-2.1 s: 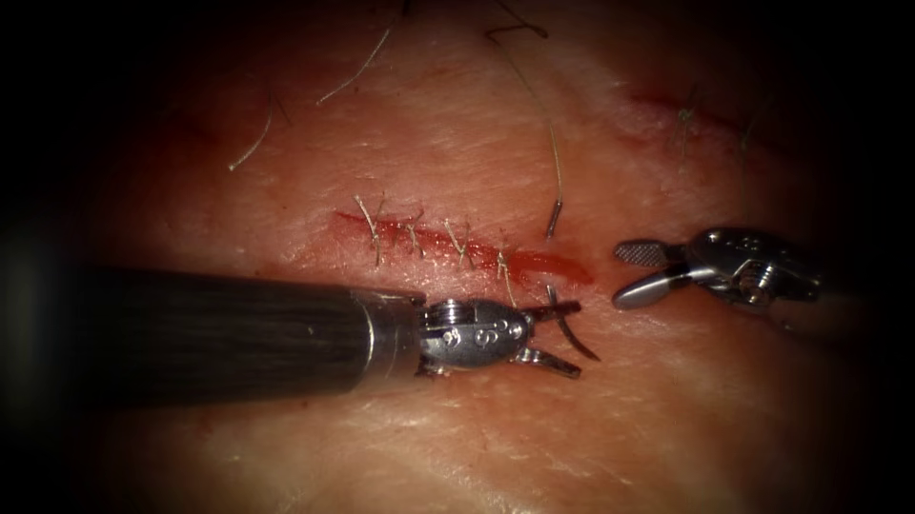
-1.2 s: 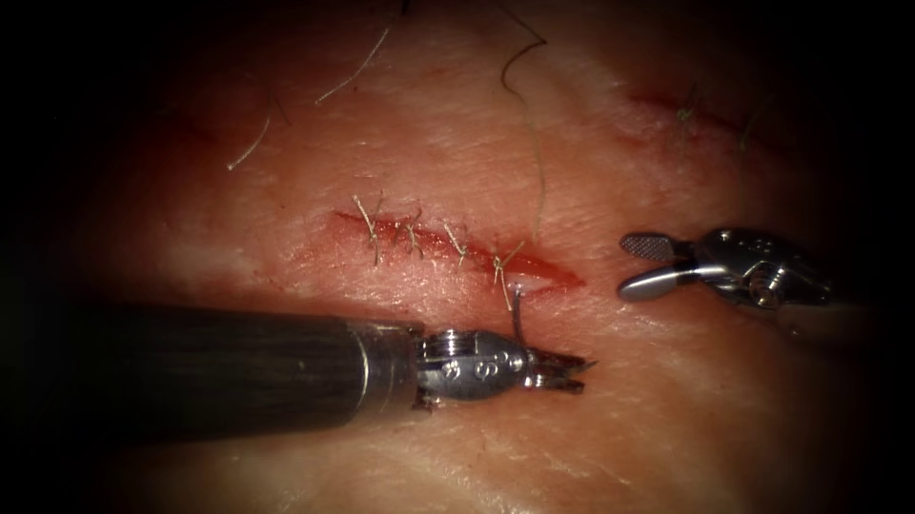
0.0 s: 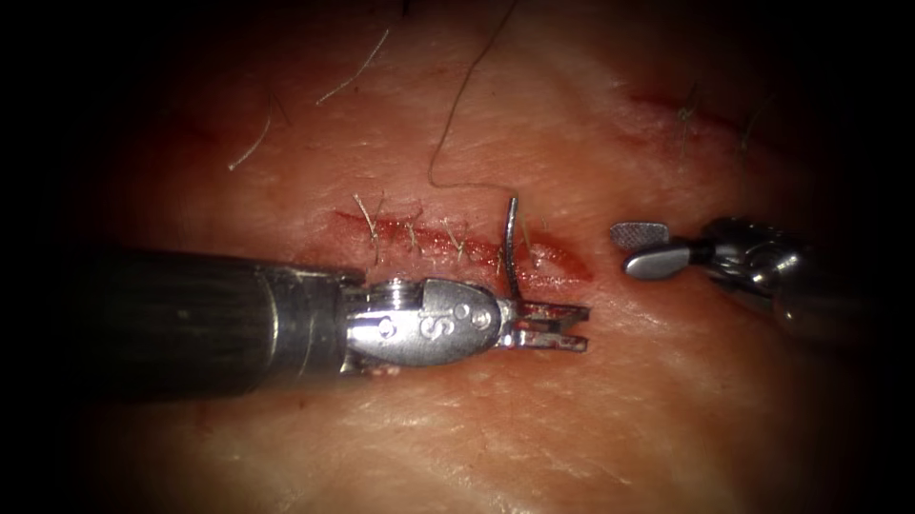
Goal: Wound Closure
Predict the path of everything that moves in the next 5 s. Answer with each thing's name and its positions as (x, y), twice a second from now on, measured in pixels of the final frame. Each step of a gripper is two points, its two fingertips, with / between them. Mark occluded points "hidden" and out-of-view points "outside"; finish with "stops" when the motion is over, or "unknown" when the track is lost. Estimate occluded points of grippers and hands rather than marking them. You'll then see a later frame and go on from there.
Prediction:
curved metal suture needle: (512, 274) (520, 309) (529, 317) (537, 326) (588, 330) (596, 307) (595, 308) (594, 300) (593, 270) (592, 248) (585, 230)
thin suture thread: (448, 131) (440, 144) (439, 147) (438, 150) (441, 157) (486, 154) (504, 152) (516, 148) (519, 143) (536, 148) (548, 152)
left gripper: (588, 314)/(586, 344) (592, 354)/(589, 385) (601, 368)/(597, 398) (610, 382)/(606, 410) (608, 365)/(587, 462) (589, 383)/(582, 413) (561, 322)/(557, 340) (542, 274)/(539, 285) (542, 262)/(539, 271) (540, 251)/(538, 258) (546, 245)/(542, 253)
right gripper: (610, 233)/(625, 268) (560, 266)/(580, 299) (534, 281)/(554, 312) (508, 296)/(528, 326) (572, 277)/(580, 294) (591, 246)/(595, 265) (595, 242)/(597, 264) (599, 231)/(597, 255) (602, 204)/(596, 226) (605, 183)/(599, 204) (598, 160)/(590, 183)

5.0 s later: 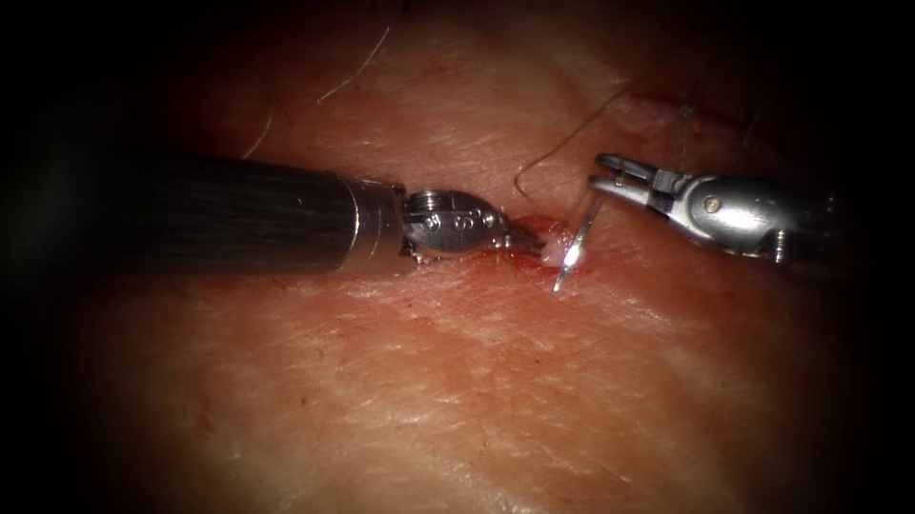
curved metal suture needle: (585, 228) (572, 218) (560, 227) (551, 242) (548, 246) (548, 252) (547, 256) (546, 263) stops
thin suture thread: (549, 153) (555, 159) (569, 168) (586, 176) (601, 180) stops
left gripper: (546, 244)/(542, 253) (536, 242)/(533, 251) (532, 240)/(529, 250) (537, 254)/(534, 266) (546, 296)/(543, 308) (538, 315)/(535, 327) (528, 325)/(525, 338) (515, 329)/(512, 342) (506, 332)/(503, 345) stops
right gripper: (598, 158)/(589, 181) (585, 150)/(577, 173) (570, 159)/(561, 181) (557, 176)/(549, 199) (553, 183)/(546, 206) (550, 187)/(544, 210) (548, 186)/(543, 210) (543, 192)/(537, 217) (541, 198)/(535, 222) (541, 196)/(534, 220) (547, 190)/(541, 213)

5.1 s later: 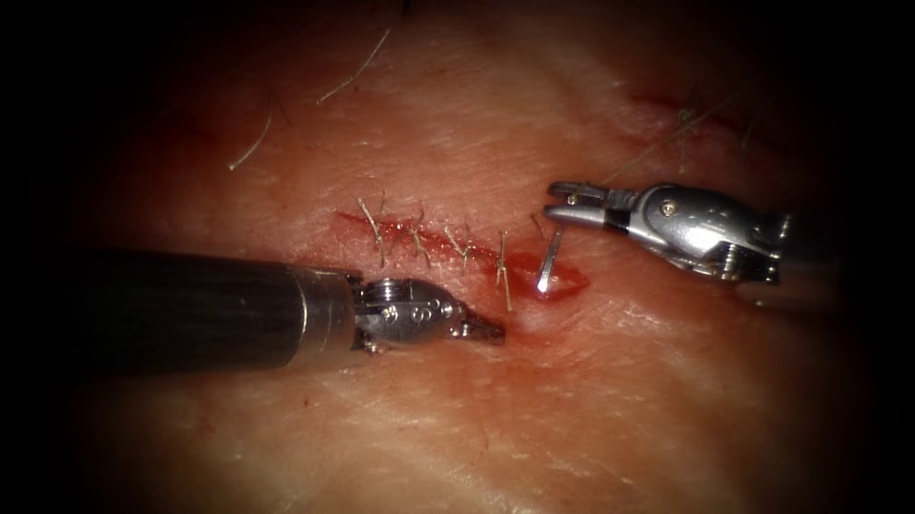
curved metal suture needle: (549, 263) (551, 261) (551, 262) (549, 263) (548, 264) (548, 270) (540, 296) (540, 317) (539, 323) (541, 309) (543, 295)
thin suture thread: (605, 183) (607, 180) (606, 181) (604, 182) (601, 183) (604, 184) (607, 191) (602, 193) stops
left gripper: (505, 328)/(502, 341) (506, 329)/(504, 342) (508, 332)/(505, 345) (508, 335)/(506, 348) (509, 338)/(506, 351) (511, 337)/(508, 350) (512, 332)/(509, 345) (508, 335)/(505, 348) (497, 331)/(495, 344) (513, 327)/(501, 371) (529, 323)/(508, 399)
right gripper: (549, 188)/(543, 211) (551, 186)/(546, 210) (548, 187)/(544, 210) (543, 190)/(539, 212) (537, 192)/(534, 213) (538, 200)/(534, 219) (526, 242)/(525, 255) (526, 267)/(528, 287) (545, 277)/(558, 324) (570, 279)/(581, 327) (595, 281)/(604, 331)

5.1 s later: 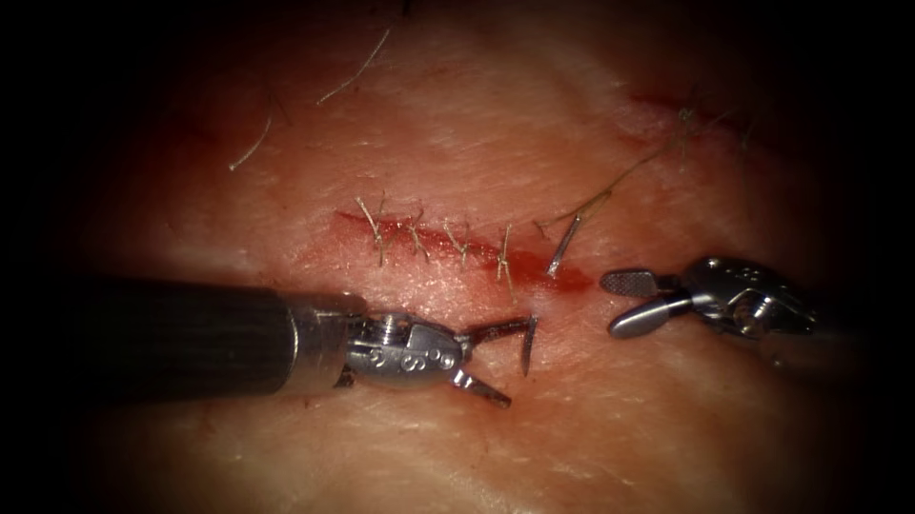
curved metal suture needle: (543, 293) (540, 298) (532, 311) (535, 373) (528, 347) (492, 202) (447, 129) (432, 154) (435, 202) (406, 247) (285, 240)
thin suture thread: (599, 198) (601, 203) (605, 217) (589, 219) (575, 222) (564, 215) (557, 203) (555, 218) (549, 247) (533, 275) (496, 286)
left gripper: (532, 323)/(509, 404) (545, 322)/(530, 377) (546, 351)/(540, 371) (551, 424)/(541, 449) (546, 402)/(534, 433) (511, 252)/(502, 289) (463, 176)/(456, 217) (439, 200)/(433, 240) (428, 243)/(422, 281) (383, 290)/(378, 326) (251, 284)/(247, 319)
right gripper: (600, 281)/(609, 331) (587, 293)/(594, 341) (580, 296)/(588, 346) (581, 299)/(588, 348) (582, 308)/(587, 361) (579, 298)/(570, 362) (557, 269)/(537, 317) (534, 299)/(526, 314) (541, 379)/(534, 393) (520, 459)/(513, 473) (536, 423)/(518, 479)

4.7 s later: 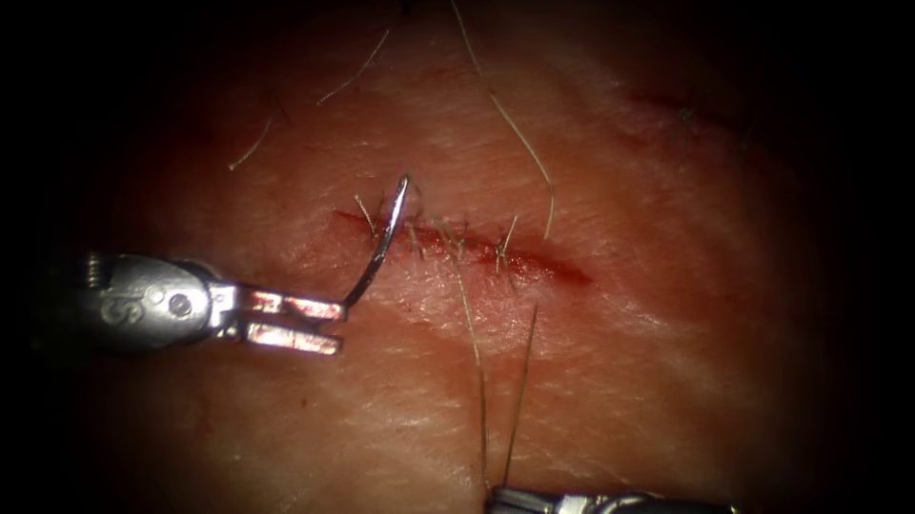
curved metal suture needle: (375, 263) (226, 224) (220, 223) (216, 217) (202, 228) (184, 235) (126, 216) hidden (97, 208) (104, 211) (110, 215)
thin suture thread: (522, 286) (479, 286) (475, 283) (478, 301) (466, 346) (418, 368) (365, 355) (348, 346) (346, 346) (352, 344) (355, 349)
left gripper: (345, 311)/(340, 347) (189, 266)/(184, 300) (183, 266)/(177, 301) (178, 260)/(173, 294) (163, 273)/(159, 305) (144, 280)/(140, 311) outside outside outside outside (73, 248)/(70, 280)
right gripper: (493, 491)/(486, 505) (565, 378)/(539, 461) (532, 296)/(505, 370) (541, 363)/(530, 394) outside outside outside (582, 334)/(555, 410) (543, 326)/(520, 399) (514, 333)/(501, 376) (496, 352)/(492, 365)

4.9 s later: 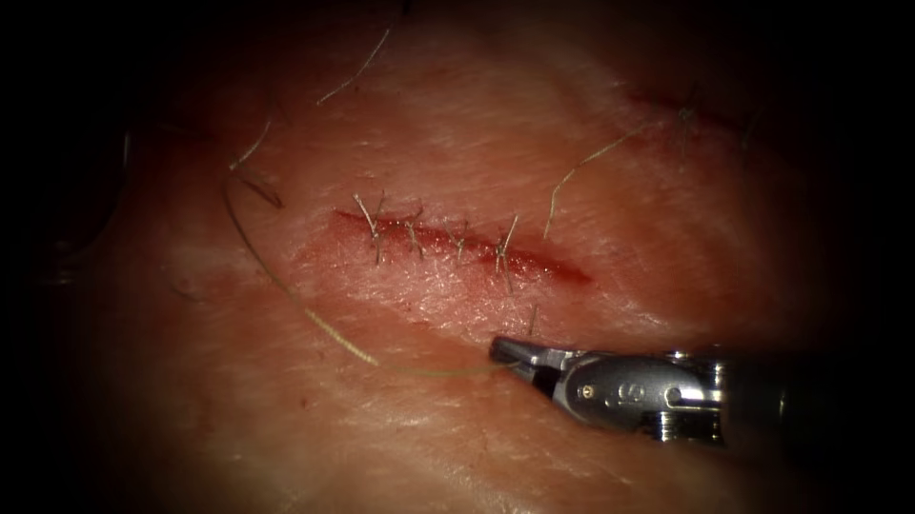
curved metal suture needle: (110, 214) (112, 218) (113, 223) (114, 239) (124, 251) (125, 320) hidden hidden (122, 364) hidden (115, 357)
thin suture thread: (357, 343) (348, 373) (336, 403) (322, 426) (322, 430) (323, 450) (323, 464) (323, 464) (334, 435) (370, 353) (402, 297)
left gripper: (73, 247)/(70, 278) (74, 253)/(72, 284) (75, 260)/(73, 291) (78, 276)/(76, 307) (92, 283)/(91, 313) outside (415, 294)/(410, 470) (460, 345)/(461, 492) (498, 405)/(502, 483) (494, 376)/(490, 390) (504, 316)/(500, 328)
right gripper: (495, 343)/(490, 356) (503, 391)/(498, 405) (512, 420)/(503, 448) (540, 406)/(514, 479) (580, 424)/(553, 503) (587, 418)/(561, 500) (581, 420)/(556, 501) (578, 420)/(551, 500) (580, 418)/(552, 498) (579, 375)/(552, 454) (559, 295)/(535, 372)

